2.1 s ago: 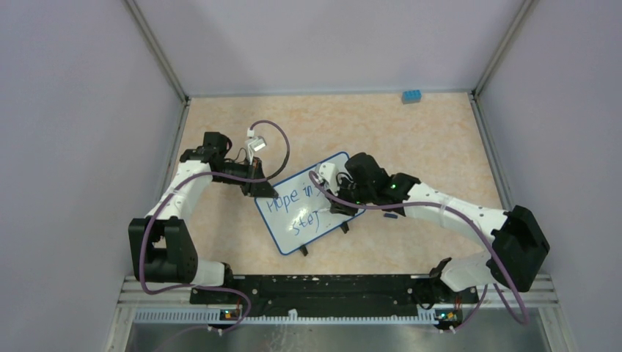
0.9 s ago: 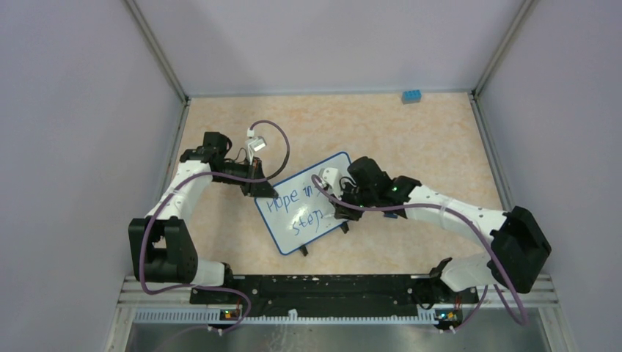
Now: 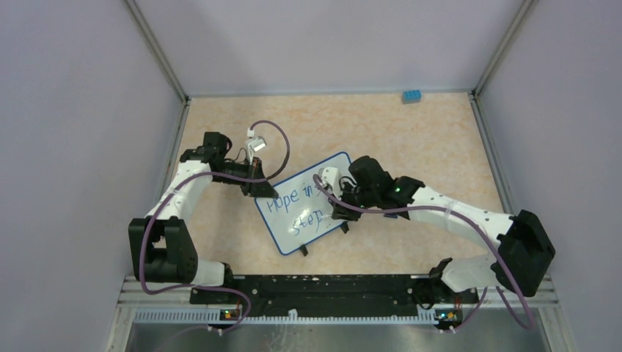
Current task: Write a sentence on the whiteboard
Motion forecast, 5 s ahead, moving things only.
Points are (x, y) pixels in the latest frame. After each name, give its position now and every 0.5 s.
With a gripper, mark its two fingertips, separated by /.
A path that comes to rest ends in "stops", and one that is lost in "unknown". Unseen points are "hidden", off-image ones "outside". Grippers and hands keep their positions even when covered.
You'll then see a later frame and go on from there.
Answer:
white marker pen: (338, 214) (345, 204) (345, 204) (342, 206) (343, 208) (346, 210) (349, 212) (345, 218) (342, 215) (349, 213) (351, 213)
robot's right gripper: (333, 214)/(333, 213) (340, 204)/(341, 203) (341, 204)/(341, 203) (338, 206)/(338, 205) (337, 208)/(337, 207) (342, 209)/(342, 208) (345, 211)/(345, 210) (340, 218)/(340, 217) (336, 214)/(337, 213) (346, 211)/(346, 210) (347, 211)/(348, 210)

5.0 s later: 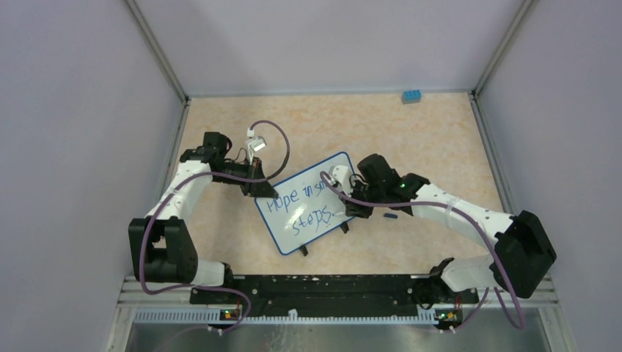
white marker pen: (351, 213) (348, 208) (359, 183) (396, 153) (420, 151) (424, 152) (424, 152) (423, 152) (420, 151) (411, 146) (379, 166)
blue marker cap: (391, 216) (391, 216) (391, 216) (391, 216) (391, 216) (391, 216) (391, 216) (391, 216) (388, 211) (357, 186) (322, 185)
robot's left gripper: (278, 195)/(278, 195) (277, 194)/(278, 196) (271, 164)/(277, 172) (309, 132)/(314, 146) (384, 186)/(382, 201) (393, 205)/(390, 216) (390, 211)/(388, 218) (391, 216)/(390, 217) (392, 212)/(392, 213) (352, 185)/(352, 186) (319, 187)/(319, 188)
robot's right gripper: (347, 211)/(348, 210) (344, 210)/(344, 209) (352, 184)/(352, 183) (389, 151)/(389, 150) (413, 153)/(414, 153) (419, 150)/(420, 150) (419, 150)/(420, 150) (419, 150)/(420, 150) (416, 148)/(417, 148) (407, 143)/(408, 143) (375, 167)/(375, 167)

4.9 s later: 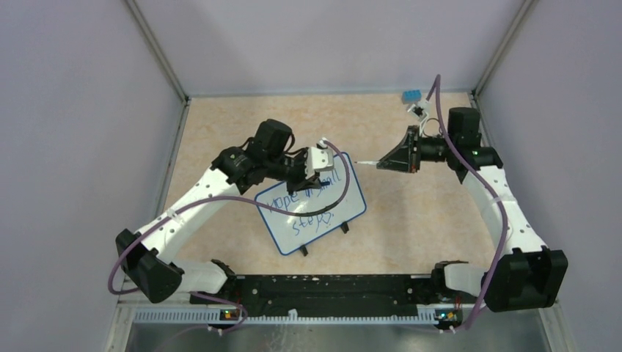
white marker pen: (381, 163) (366, 186) (355, 194) (354, 194) stops
blue marker cap: (323, 184) (317, 192) (320, 196) (322, 197) (322, 198) (323, 199) stops
robot's left gripper: (321, 185)/(321, 186) (315, 193)/(315, 194) (318, 197)/(318, 198) (320, 198)/(320, 199) (321, 199)/(321, 200) (321, 200)/(321, 201) stops
robot's right gripper: (377, 164)/(377, 163) (361, 187)/(361, 186) (354, 194)/(354, 193) stops

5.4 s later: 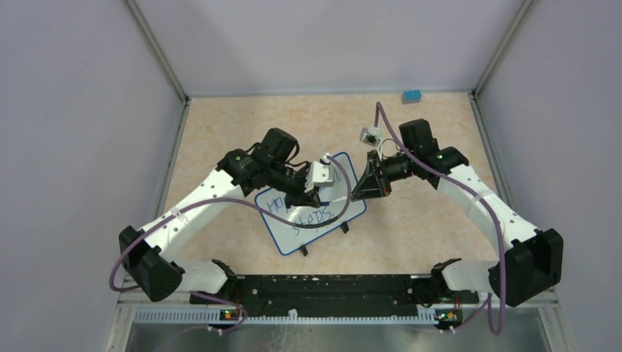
white marker pen: (351, 197) (350, 198) (351, 195) (350, 192) (347, 189) (344, 188) (345, 190) (346, 191) (346, 192) (341, 202) (333, 210)
blue marker cap: (323, 203) (323, 201) (326, 199) (325, 194) (324, 190) (321, 190) (321, 192) (321, 193) (322, 193) (320, 198) (315, 200)
robot's left gripper: (320, 204)/(320, 205) (321, 203)/(321, 204) (325, 201)/(325, 202) (328, 198)/(328, 199) (328, 172)/(330, 185) (313, 183)/(315, 199) (320, 196)/(320, 198) (321, 199)/(321, 199) (322, 200)/(322, 200) (320, 192)/(320, 192) (311, 193)/(311, 193)
robot's right gripper: (350, 197)/(350, 196) (351, 198)/(351, 197) (348, 196)/(348, 195) (343, 195)/(343, 194) (337, 191)/(337, 190) (336, 189)/(336, 189) (335, 190)/(335, 190) (335, 192)/(335, 191) (335, 193)/(335, 193) (344, 187)/(346, 176) (339, 204)/(341, 190)

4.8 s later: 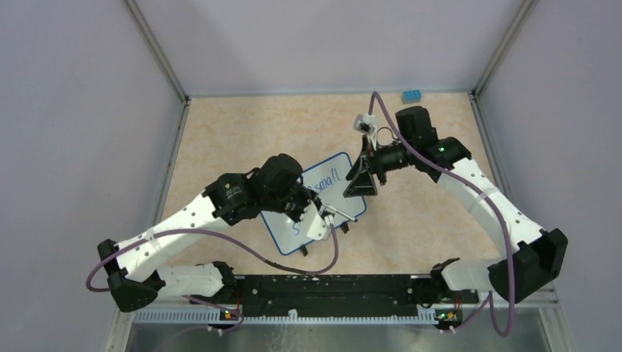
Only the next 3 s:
white marker pen: (336, 211) (333, 209) (334, 207) (354, 165) (408, 159) (430, 196) (433, 196)
blue marker cap: (317, 202) (316, 198) (318, 197) (342, 147) (400, 140) (422, 180) (424, 181)
robot's left gripper: (312, 196)/(312, 196) (310, 193)/(310, 193) (314, 185)/(310, 190) (307, 164)/(302, 195) (261, 130)/(282, 147) (231, 166)/(253, 172) (227, 175)/(248, 180)
robot's right gripper: (343, 193)/(346, 179) (335, 214)/(336, 205) (331, 211)/(331, 211) (353, 172)/(353, 172) (407, 165)/(407, 165) (430, 204)/(431, 204) (427, 202)/(439, 200)

